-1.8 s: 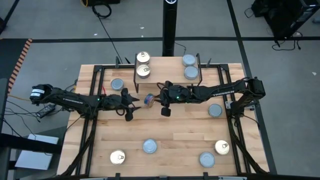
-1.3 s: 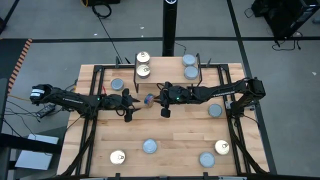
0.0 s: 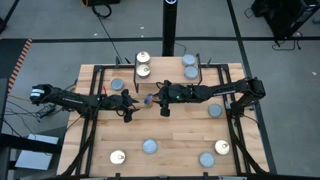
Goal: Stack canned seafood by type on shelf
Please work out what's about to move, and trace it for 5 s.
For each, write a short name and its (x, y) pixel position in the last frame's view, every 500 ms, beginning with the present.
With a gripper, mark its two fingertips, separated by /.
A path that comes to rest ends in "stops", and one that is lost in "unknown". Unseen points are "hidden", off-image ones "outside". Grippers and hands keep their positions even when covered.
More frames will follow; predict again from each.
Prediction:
blue-label pull-tab can: (149, 100) (149, 100) (149, 100) (149, 100) hidden hidden (150, 102) (151, 106) (149, 105) (146, 82) (145, 57)
robot's right gripper: (153, 102)/(153, 96) (152, 100)/(153, 95) (152, 102)/(153, 97) (148, 107)/(148, 100) (150, 108)/(147, 99) (151, 103)/(146, 95) (153, 103)/(150, 95) (156, 109)/(154, 103) (153, 108)/(153, 102) (150, 82)/(151, 76) (147, 55)/(150, 54)

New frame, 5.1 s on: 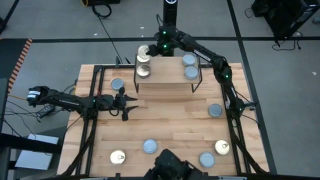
robot's left gripper: (138, 100)/(138, 106) (138, 100)/(138, 106) (138, 100)/(138, 106) (138, 100)/(138, 106) (138, 100)/(138, 106) (138, 101)/(138, 107) (138, 101)/(138, 107) (138, 101)/(138, 107) (138, 101)/(138, 107) (138, 107)/(138, 113) (138, 113)/(137, 118)
robot's right gripper: (146, 55)/(149, 54) (145, 57)/(148, 57) (144, 57)/(149, 57) (143, 58)/(148, 57) (142, 58)/(148, 56) (144, 58)/(150, 56) (144, 60)/(151, 56) (151, 57)/(153, 54) (152, 82)/(152, 81) (149, 107)/(149, 107) (157, 111)/(157, 111)

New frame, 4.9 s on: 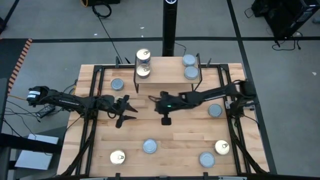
grey-lidded tuna can: (150, 146) (150, 146) (150, 146) (150, 146) (150, 146) (150, 146) (150, 146) (150, 147) (149, 147) (148, 139) (149, 133)
robot's left gripper: (138, 112)/(136, 118) (139, 121)/(138, 125) (150, 132)/(149, 136) (153, 136)/(153, 143) (150, 137)/(150, 144) (150, 138)/(149, 144) (150, 135)/(150, 141) (149, 138)/(148, 141) (149, 140)/(149, 140) (149, 131)/(149, 131) (151, 123)/(151, 123)
robot's right gripper: (155, 112)/(155, 112) (167, 106)/(167, 106) (168, 111)/(168, 111) (171, 122)/(171, 122) (171, 123)/(171, 123) (170, 119)/(170, 118) (170, 118)/(170, 118) (170, 118)/(170, 118) (170, 118)/(170, 118) (169, 118)/(169, 117) (169, 121)/(169, 119)

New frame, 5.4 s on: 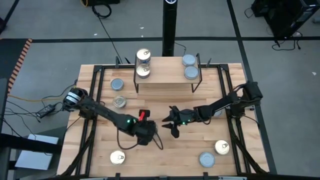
grey-lidded tuna can: (150, 130) (152, 129) (152, 129) (152, 129) (152, 129) (152, 129) (151, 130) (151, 130) (151, 125) (150, 118) (150, 110)
robot's left gripper: (151, 125)/(151, 125) (151, 129)/(151, 129) (149, 129)/(149, 129) (147, 126)/(147, 127) (145, 121)/(146, 125) (146, 123)/(147, 127) (147, 126)/(147, 126) (148, 124)/(148, 124) (149, 122)/(149, 122) (145, 121)/(145, 121) (148, 120)/(148, 120)
robot's right gripper: (162, 126)/(162, 122) (158, 133)/(158, 126) (158, 133)/(158, 126) (158, 132)/(158, 125) (158, 132)/(158, 124) (158, 132)/(158, 124) (158, 133)/(158, 126) (160, 134)/(159, 126) (163, 133)/(162, 124) (162, 129)/(162, 128) (159, 114)/(159, 112)

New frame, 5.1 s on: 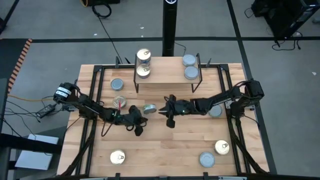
grey-lidded tuna can: (150, 109) (151, 109) (151, 109) (150, 109) (150, 109) (150, 109) (150, 109) (150, 109) (150, 109) (164, 76) (181, 57)
robot's left gripper: (148, 120)/(148, 120) (148, 122)/(148, 122) (148, 124)/(148, 124) (148, 126)/(148, 126) stops
robot's right gripper: (159, 113)/(159, 111) (155, 110)/(155, 102) (152, 111)/(151, 103) (150, 114)/(149, 104) (150, 112)/(148, 103) (151, 113)/(149, 105) (153, 111)/(151, 106) (154, 113)/(152, 106) (154, 111)/(153, 107) (162, 84)/(163, 79) (187, 53)/(191, 51)

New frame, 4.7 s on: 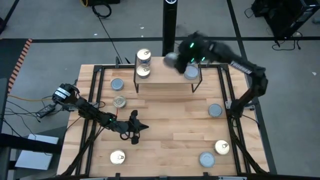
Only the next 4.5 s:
grey-lidded tuna can: (171, 60) (187, 55) (187, 56) (188, 58) stops
robot's right gripper: (174, 61)/(177, 58) (189, 54)/(192, 54) (188, 56)/(192, 55) (190, 57)/(195, 56) (191, 54)/(195, 52) (190, 72)/(190, 72) (188, 99)/(188, 99) (189, 129)/(189, 129) (199, 151)/(199, 150) (219, 148)/(219, 148)

